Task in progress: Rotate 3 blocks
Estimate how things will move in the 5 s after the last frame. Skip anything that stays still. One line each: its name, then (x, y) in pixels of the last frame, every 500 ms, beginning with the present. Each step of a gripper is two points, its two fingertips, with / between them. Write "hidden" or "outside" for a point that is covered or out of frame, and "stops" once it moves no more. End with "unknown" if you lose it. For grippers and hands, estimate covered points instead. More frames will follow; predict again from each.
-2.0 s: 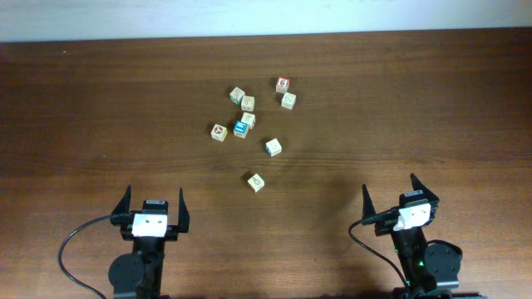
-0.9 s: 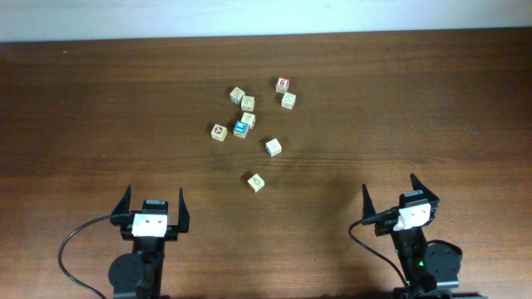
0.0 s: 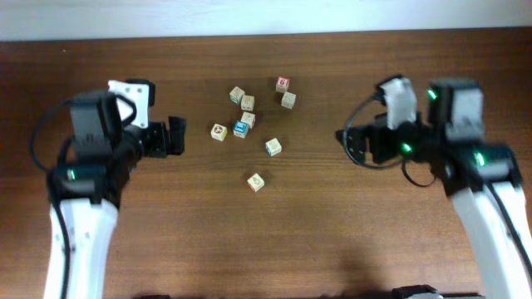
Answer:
cream wooden letter block: (256, 182) (256, 182) (256, 182) (256, 182) (257, 183) (295, 162) (305, 157) (305, 157) (309, 156) stops
wooden block with blue side: (274, 147) (274, 147) hidden hidden hidden (277, 148) (277, 148) (277, 148) (281, 156) (284, 159) (289, 162)
robot's right gripper: (337, 139)/(372, 123) (259, 145)/(284, 130) (281, 162)/(292, 158) (243, 175)/(267, 175) (249, 182)/(258, 177) (297, 154)/(306, 154) (268, 131)/(295, 136) (268, 148)/(284, 151) (279, 167)/(295, 157) (277, 157)/(294, 158) (283, 160)/(294, 159)

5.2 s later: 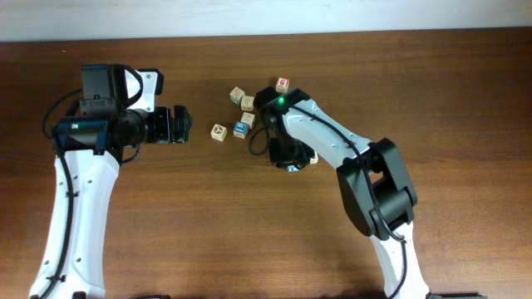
cream wooden letter block: (311, 156) (318, 154) (318, 154) hidden (318, 154) hidden hidden (316, 152) (305, 161) (299, 166) (300, 166)
wooden block with blue side: (292, 164) (298, 162) (298, 162) (302, 164) (307, 166) hidden hidden (304, 157) (293, 164) (287, 170) (291, 175)
blue-topped letter block: (241, 129) (241, 129) (241, 129) hidden (291, 159) (291, 159) (291, 159) (289, 159) (278, 161) (273, 166) (277, 177)
robot's left gripper: (149, 121)/(190, 121) (149, 121)/(190, 121) (149, 122)/(190, 121) (149, 121)/(190, 121) (149, 122)/(190, 121) (148, 121)/(190, 121) (149, 121)/(190, 121) (149, 121)/(190, 121) (149, 121)/(190, 121) (149, 110)/(190, 110) (149, 110)/(190, 110)
robot's right gripper: (287, 165)/(299, 163) (250, 111)/(272, 113) (232, 121)/(252, 126) (267, 148)/(278, 147) (284, 150)/(302, 149) (312, 174)/(318, 174) (306, 164)/(311, 163) (326, 134)/(328, 134) (305, 159)/(307, 159) (267, 145)/(271, 145) (269, 168)/(271, 167)

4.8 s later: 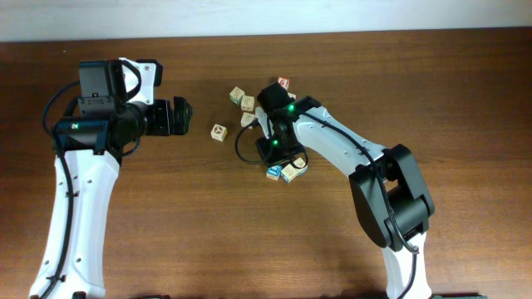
cream wooden letter block: (299, 166) (300, 166) hidden hidden (321, 146) hidden (313, 145) (300, 144) (279, 143) (259, 144) (245, 150)
wooden block with blue side: (288, 173) (294, 178) hidden hidden hidden hidden (326, 142) (312, 144) (288, 148) (269, 156) (268, 177)
blue-topped letter block: (274, 172) (281, 184) (281, 184) (281, 184) (281, 184) hidden (306, 154) (302, 157) (296, 163) (292, 168) (292, 168)
robot's left gripper: (149, 110)/(190, 110) (149, 110)/(190, 110) (151, 112)/(191, 112) (151, 112)/(191, 112) (150, 110)/(191, 110) (150, 110)/(191, 110) (150, 110)/(191, 110) (150, 110)/(191, 110) (150, 110)/(191, 110) (150, 110)/(191, 110) (170, 121)/(206, 122)
robot's right gripper: (268, 160)/(269, 159) (272, 163)/(274, 162) (291, 187)/(291, 187) (295, 163)/(295, 163) (263, 185)/(264, 184) (289, 179)/(289, 179) (298, 164)/(298, 164) (323, 134)/(323, 134) (283, 151)/(283, 151) (262, 140)/(263, 140) (276, 147)/(288, 145)

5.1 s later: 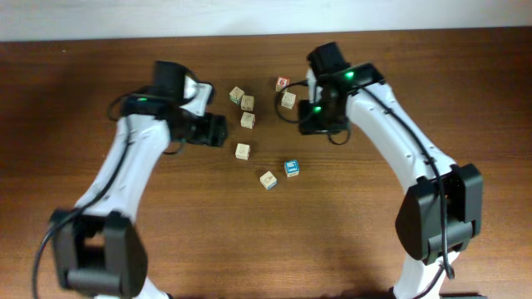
cream wooden letter block: (243, 151) (241, 156) (236, 169) (235, 170) stops
wooden block with blue side: (268, 180) (268, 180) (268, 180) hidden hidden (254, 169) (254, 169) (253, 169) (253, 169) (252, 169) (245, 170)
blue-topped letter block: (292, 168) (292, 168) (292, 168) (292, 168) (292, 168) (292, 168) (286, 166) (277, 166) (268, 167) (266, 167) (257, 169)
robot's left gripper: (190, 129)/(223, 132) (238, 152)/(249, 155) (221, 160)/(248, 165) (142, 113)/(182, 105) (142, 113)/(182, 105) (142, 112)/(182, 105) (142, 112)/(183, 104) (142, 112)/(183, 105) (147, 125)/(177, 119) (228, 164)/(228, 164) (219, 165)/(219, 165)
robot's right gripper: (297, 131)/(311, 131) (315, 128)/(330, 129) (305, 143)/(320, 143) (265, 184)/(276, 177) (251, 169)/(259, 167) (271, 149)/(295, 145) (289, 167)/(296, 165) (263, 164)/(270, 164) (269, 140)/(276, 140) (277, 167)/(277, 167) (264, 167)/(264, 167)

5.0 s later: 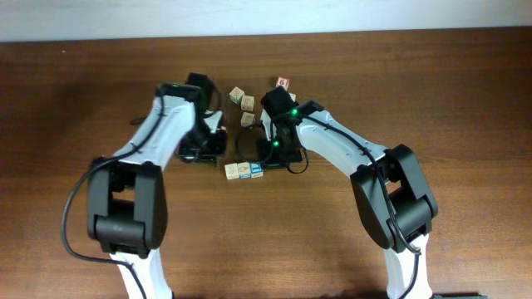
wooden block with blue side: (244, 170) (246, 168) (247, 167) (247, 168) (247, 168) (247, 168) (250, 168) (251, 168) (252, 168) (240, 164) (236, 164)
blue-topped letter block: (256, 169) (259, 168) (259, 168) (259, 168) (259, 168) (259, 168) (263, 169) (263, 169) (264, 169) (253, 164) (246, 161)
robot's left gripper: (216, 164)/(216, 164) (229, 173)/(229, 173) (209, 152)/(209, 152) (169, 133)/(169, 133) (169, 132)/(169, 132) (198, 151)/(198, 151) (229, 161)/(229, 161) (233, 167)/(233, 167) (233, 166)/(233, 166) (225, 166)/(225, 166) (222, 168)/(222, 168)
robot's right gripper: (263, 166)/(263, 166) (267, 164)/(267, 164) (271, 151)/(271, 151) (232, 150)/(232, 150) (234, 154)/(234, 154) (287, 147)/(287, 147) (282, 160)/(282, 160) (277, 165)/(277, 165) (271, 169)/(272, 169) (259, 164)/(259, 164) (252, 162)/(252, 162)

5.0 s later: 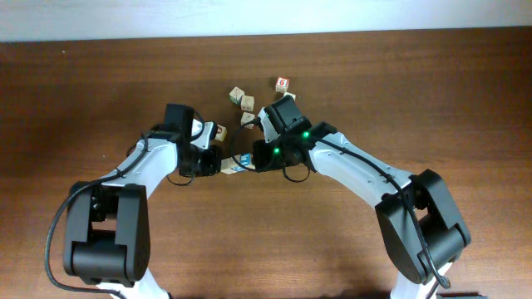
cream wooden letter block: (228, 166) (242, 167) hidden (246, 167) stops
robot's left gripper: (222, 168)/(222, 168) (240, 174)/(240, 174) (220, 143)/(220, 143) (212, 131)/(212, 131) (116, 78)/(154, 77) (95, 119)/(154, 116) (102, 160)/(159, 157) (102, 159)/(159, 156) (96, 151)/(154, 148) (112, 177)/(164, 174) (130, 188)/(177, 188)
robot's right gripper: (252, 162)/(252, 162) (239, 162)/(239, 162) (244, 155)/(244, 155) (240, 144)/(240, 144) (292, 113)/(312, 106) (376, 173)/(429, 154) (393, 162)/(447, 150) (371, 185)/(415, 176) stops

